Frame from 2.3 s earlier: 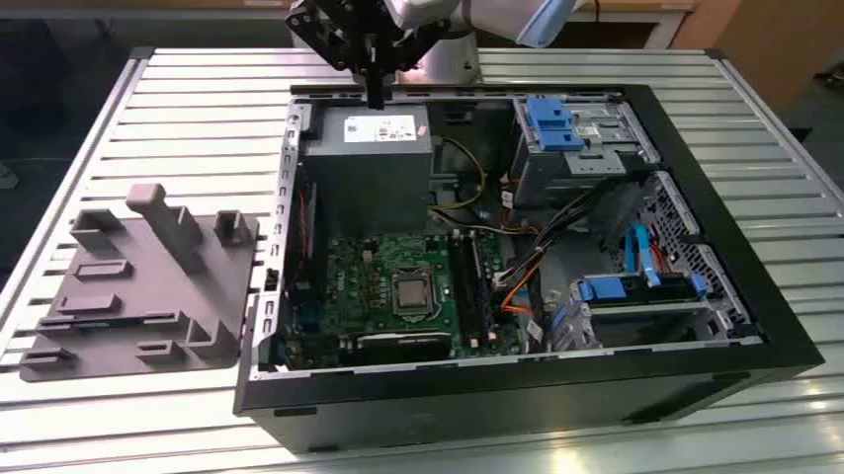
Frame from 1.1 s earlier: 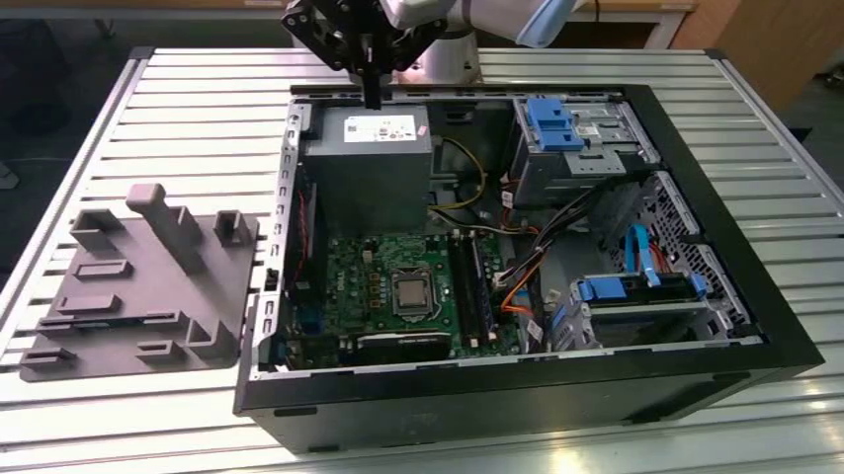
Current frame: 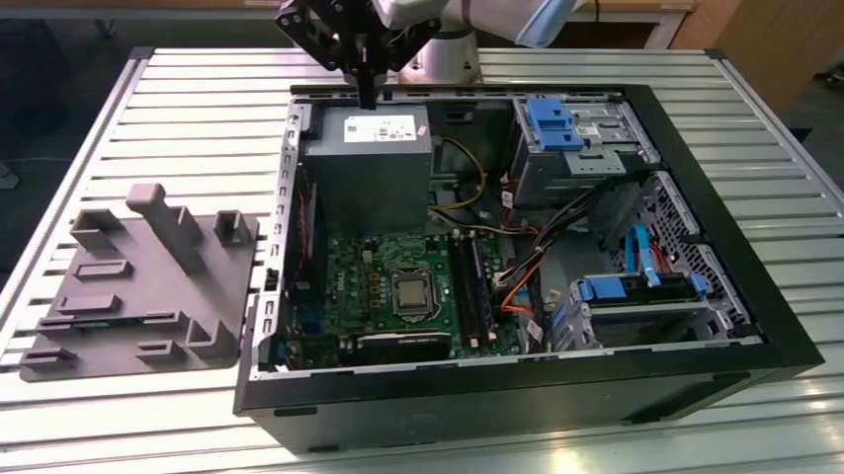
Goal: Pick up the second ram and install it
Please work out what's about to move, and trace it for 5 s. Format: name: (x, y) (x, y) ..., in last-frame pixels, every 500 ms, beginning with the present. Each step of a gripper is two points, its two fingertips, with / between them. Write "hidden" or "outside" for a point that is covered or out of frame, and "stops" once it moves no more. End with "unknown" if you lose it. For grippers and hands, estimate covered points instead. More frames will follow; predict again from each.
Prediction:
gripper: (370, 107)/(369, 107) (368, 107)/(368, 107) (367, 107)/(367, 107) (366, 108)/(365, 108) (365, 108)/(364, 108) (364, 108)/(363, 108) (362, 108)/(362, 108) (360, 108)/(360, 108) (358, 108)/(357, 108) stops

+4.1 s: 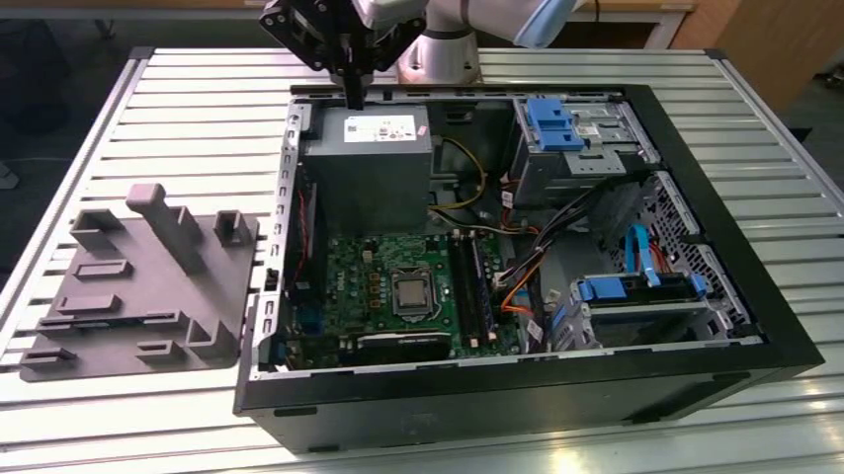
gripper: (357, 108)/(357, 108) (355, 108)/(354, 108) (352, 108)/(351, 108) (348, 108)/(348, 108) (346, 108)/(345, 108) (343, 108)/(342, 108) (339, 108)/(339, 108) (336, 108)/(335, 108) (332, 108)/(331, 108) (328, 109)/(327, 109) (323, 109)/(322, 109)

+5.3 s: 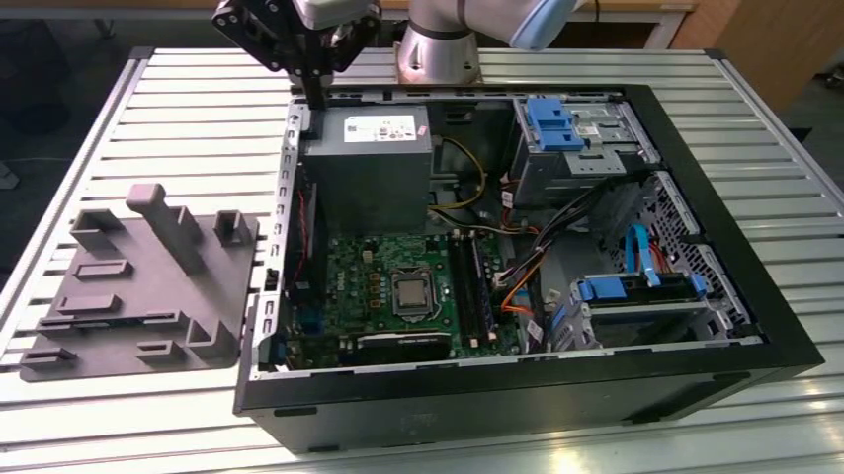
gripper: (321, 109)/(320, 109) (316, 109)/(316, 109) (312, 109)/(311, 109) (307, 109)/(306, 109) (302, 109)/(302, 109) (297, 109)/(297, 109) (293, 110)/(292, 110) (288, 110)/(287, 110) (283, 110)/(283, 110) (279, 110)/(279, 110) (275, 110)/(274, 110)

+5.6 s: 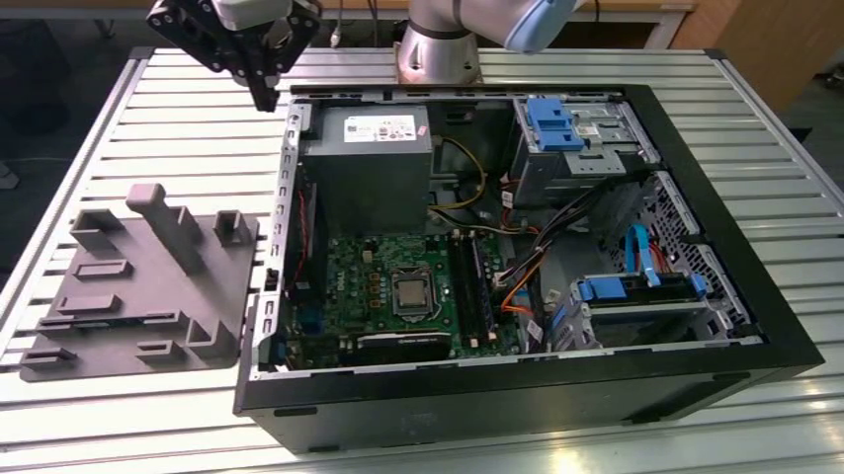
gripper: (270, 110)/(269, 110) (265, 110)/(264, 110) (242, 111)/(241, 111) (237, 111)/(236, 111) (232, 111)/(232, 111) (228, 112)/(227, 112) (224, 112)/(223, 112) (219, 112)/(219, 112) (215, 112)/(214, 112) (211, 112)/(210, 112) (207, 112)/(206, 112)

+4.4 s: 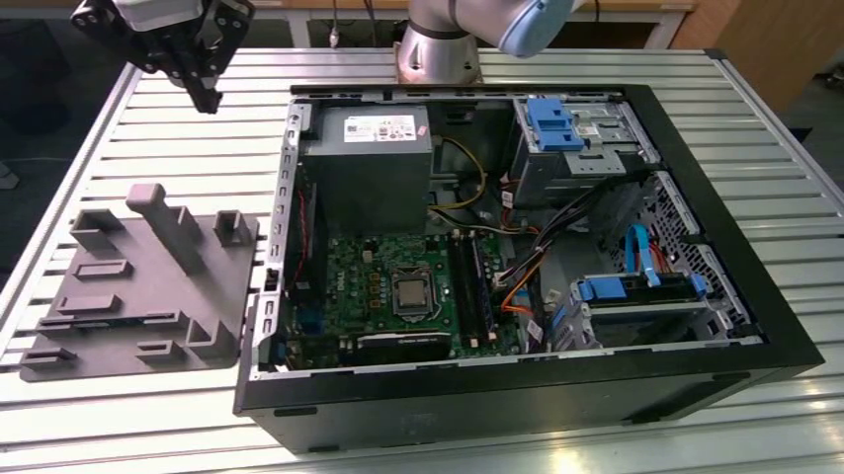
gripper: (212, 112)/(211, 112) (208, 112)/(207, 112) (204, 113)/(203, 113) (199, 113)/(198, 113) (195, 113)/(194, 113) (191, 113)/(190, 113) (187, 113)/(186, 113) (183, 113)/(182, 113) (180, 113)/(180, 113) (168, 114)/(167, 114) (153, 115)/(152, 115)

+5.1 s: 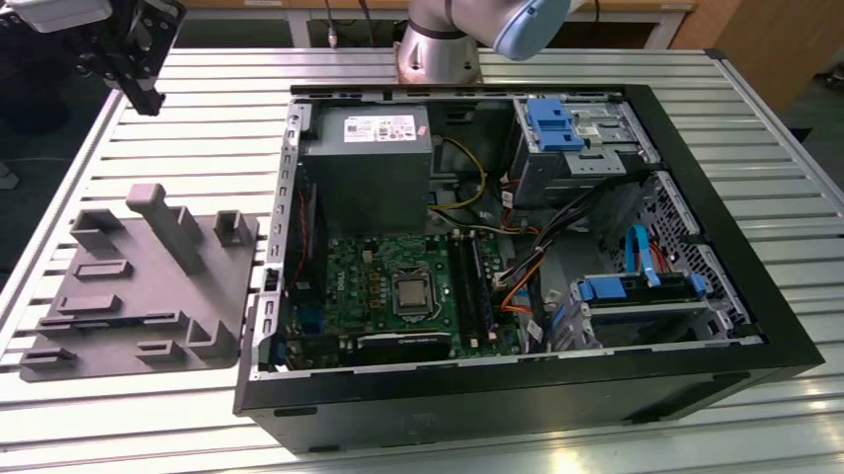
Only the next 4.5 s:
gripper: (153, 115)/(152, 115) (152, 115)/(151, 115) (150, 115)/(149, 115) (148, 115)/(148, 115) (147, 116)/(146, 116) (145, 116)/(144, 116) (142, 116)/(142, 116) (140, 117)/(139, 117) stops

